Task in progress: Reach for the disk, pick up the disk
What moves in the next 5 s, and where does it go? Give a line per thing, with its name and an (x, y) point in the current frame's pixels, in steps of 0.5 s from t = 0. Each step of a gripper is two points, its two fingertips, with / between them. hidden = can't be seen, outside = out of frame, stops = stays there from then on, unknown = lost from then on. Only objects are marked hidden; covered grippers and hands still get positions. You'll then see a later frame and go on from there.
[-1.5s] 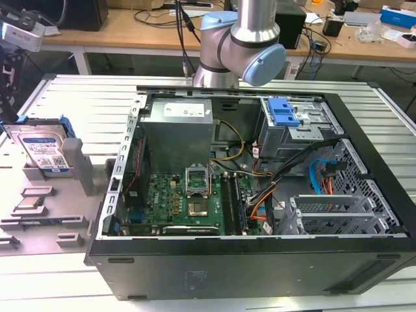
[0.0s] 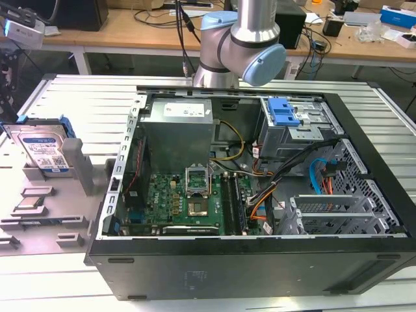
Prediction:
black robot gripper: (9, 124)/(13, 121) (9, 124)/(13, 121) (9, 124)/(13, 121) (9, 124)/(12, 121) (9, 124)/(12, 121) (9, 124)/(12, 121) (9, 124)/(12, 121) (9, 124)/(12, 121) (8, 126)/(13, 119) (5, 130)/(16, 115) (6, 128)/(19, 111)

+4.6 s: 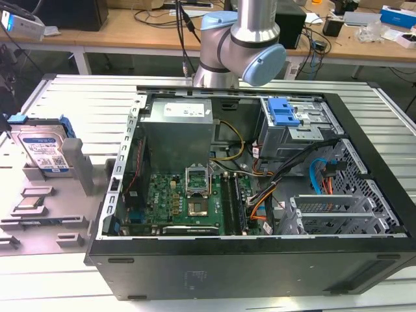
black robot gripper: (4, 131)/(16, 114) (7, 127)/(19, 110) (10, 123)/(22, 106) (13, 119)/(25, 102) (16, 115)/(27, 98) (16, 117)/(27, 100) (16, 124)/(27, 107) (17, 133)/(28, 115) (19, 136)/(29, 119) (20, 138)/(31, 121) (22, 140)/(32, 122)

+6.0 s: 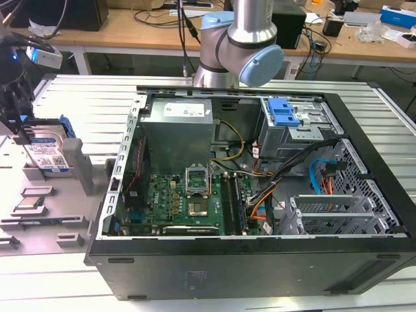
hard disk in blue caddy: (45, 148) (45, 148) (45, 148) (46, 147) (46, 146) (46, 146) (46, 146) (46, 144) (43, 139) (42, 134) (41, 130)
black robot gripper: (24, 144)/(34, 127) (25, 146)/(35, 129) (27, 146)/(34, 132) (28, 145)/(34, 135) (28, 145)/(33, 136) (28, 145)/(33, 136) (28, 145)/(33, 136) (27, 144)/(32, 134) (24, 138)/(29, 129) (22, 134)/(27, 124) (19, 128)/(25, 119)

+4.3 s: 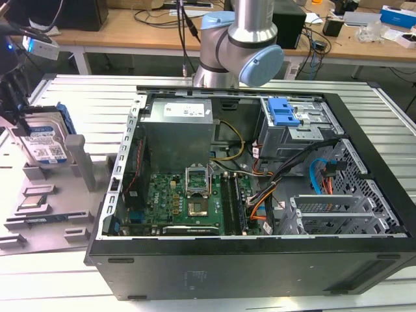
hard disk in blue caddy: (42, 136) (41, 132) (40, 128) (38, 123) (36, 119) (34, 115) (32, 110) (30, 103) (28, 98) (25, 90) (22, 83)
black robot gripper: (23, 136)/(28, 126) (20, 131)/(26, 121) (18, 126)/(23, 116) (15, 121)/(21, 111) (13, 116)/(18, 106) (10, 111)/(16, 102) (6, 105)/(12, 96) (3, 98)/(9, 88) (1, 94)/(7, 84) outside outside

